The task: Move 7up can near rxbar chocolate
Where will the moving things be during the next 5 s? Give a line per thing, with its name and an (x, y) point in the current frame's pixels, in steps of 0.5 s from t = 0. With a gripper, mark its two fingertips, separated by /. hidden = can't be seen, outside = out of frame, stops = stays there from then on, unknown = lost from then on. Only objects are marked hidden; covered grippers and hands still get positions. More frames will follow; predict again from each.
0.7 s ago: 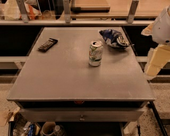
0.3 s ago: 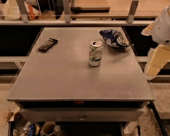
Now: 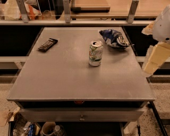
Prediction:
white and green 7up can: (96, 53) (96, 53) (96, 53) (96, 53) (96, 53) (96, 53) (96, 53) (96, 53) (96, 53) (91, 55) (88, 53)
robot gripper: (146, 75)/(143, 32) (133, 78)/(139, 44) (124, 75)/(138, 47) (120, 71)/(137, 46) (118, 69)/(135, 44) (112, 67)/(127, 42) (103, 66)/(117, 41) (94, 64)/(107, 41) (87, 62)/(99, 42) (86, 57)/(93, 46) (82, 54)/(90, 44)

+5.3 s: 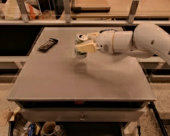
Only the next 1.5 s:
white and green 7up can: (81, 46) (73, 41) (67, 36) (63, 35)
robot gripper: (76, 48)/(83, 38) (67, 42)/(75, 32) (61, 37)/(69, 29) (57, 36)/(64, 28)

